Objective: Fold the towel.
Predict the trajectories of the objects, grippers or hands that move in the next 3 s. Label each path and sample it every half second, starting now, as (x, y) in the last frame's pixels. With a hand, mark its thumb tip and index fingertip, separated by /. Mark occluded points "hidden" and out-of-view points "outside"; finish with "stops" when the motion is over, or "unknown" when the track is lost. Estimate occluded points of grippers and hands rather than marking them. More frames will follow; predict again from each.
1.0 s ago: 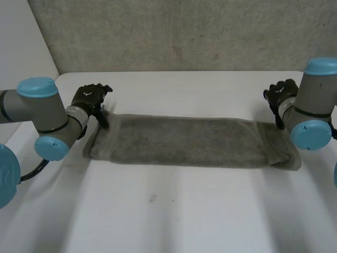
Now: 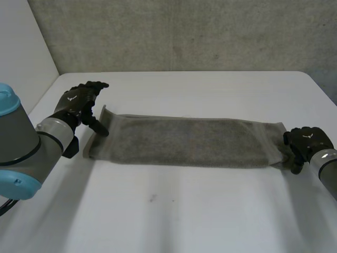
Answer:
gray towel: (192, 141) (190, 139) (228, 150) (199, 148) (197, 149) (190, 149) (179, 149)
left robot hand: (107, 134)/(108, 85) (108, 139)/(110, 89) (108, 141)/(110, 92) (113, 143)/(116, 93) (129, 139)/(134, 86) (137, 138)/(142, 85) (151, 139)/(154, 88)
right robot hand: (295, 171)/(286, 141) (295, 161)/(287, 149) (316, 110)/(309, 96) (169, 162)/(155, 143) (236, 151)/(218, 122) (236, 143)/(226, 117) (208, 147)/(197, 108)

